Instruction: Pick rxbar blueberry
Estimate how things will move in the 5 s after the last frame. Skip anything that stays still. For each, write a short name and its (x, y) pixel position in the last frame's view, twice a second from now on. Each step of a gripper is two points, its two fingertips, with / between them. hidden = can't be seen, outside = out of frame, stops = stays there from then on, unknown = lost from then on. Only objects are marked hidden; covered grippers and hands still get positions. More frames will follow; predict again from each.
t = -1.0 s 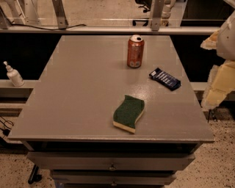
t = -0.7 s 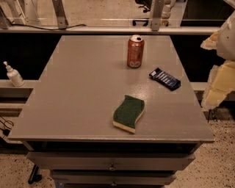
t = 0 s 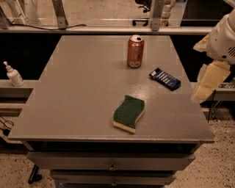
robot gripper: (195, 101)/(195, 48) (184, 98)/(187, 52) (176, 98)/(181, 56) (169, 99)/(176, 59) (165, 100)/(172, 63) (162, 100)/(170, 64) (163, 95)/(170, 63) (164, 94)/(171, 64) (164, 92)/(169, 68) (165, 87)/(168, 72) (166, 84)/(168, 75)

